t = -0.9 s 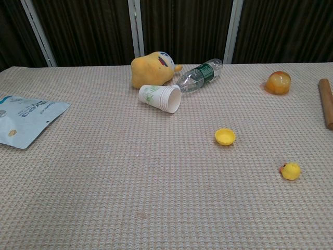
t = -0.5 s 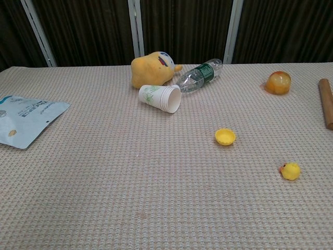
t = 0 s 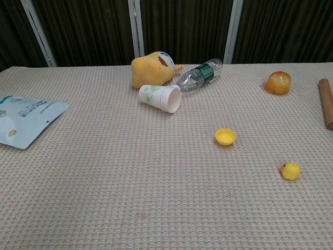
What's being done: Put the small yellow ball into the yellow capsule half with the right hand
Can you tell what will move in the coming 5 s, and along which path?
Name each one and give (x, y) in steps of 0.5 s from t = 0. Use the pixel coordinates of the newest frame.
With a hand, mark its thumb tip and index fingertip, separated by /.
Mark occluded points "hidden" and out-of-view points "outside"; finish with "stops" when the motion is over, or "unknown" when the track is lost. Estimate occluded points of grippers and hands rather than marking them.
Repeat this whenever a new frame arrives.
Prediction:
small yellow toy chick: (290, 171) (290, 171) (290, 171) (290, 171) (290, 171) (290, 171) (290, 171) (290, 171) (290, 167) (291, 165) (265, 139)
right robot hand: outside outside (296, 165)/(273, 125) (277, 173)/(261, 141) (273, 177)/(262, 152) (279, 178)/(270, 159) (280, 179)/(276, 163) (281, 175)/(275, 159) (289, 175)/(280, 159) (291, 174)/(281, 159) (265, 148)/(257, 134)

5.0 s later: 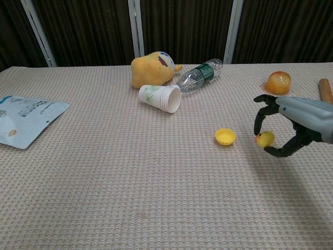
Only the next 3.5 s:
small yellow toy chick: (265, 139) (238, 126) (226, 130) (220, 132) (222, 132) (226, 133) stops
right robot hand: (265, 148)/(257, 134) (238, 134)/(229, 121) (225, 138)/(218, 125) (218, 139)/(211, 127) (220, 139)/(213, 128) (225, 140)/(219, 129) (231, 148)/(219, 125) (245, 143)/(226, 106)

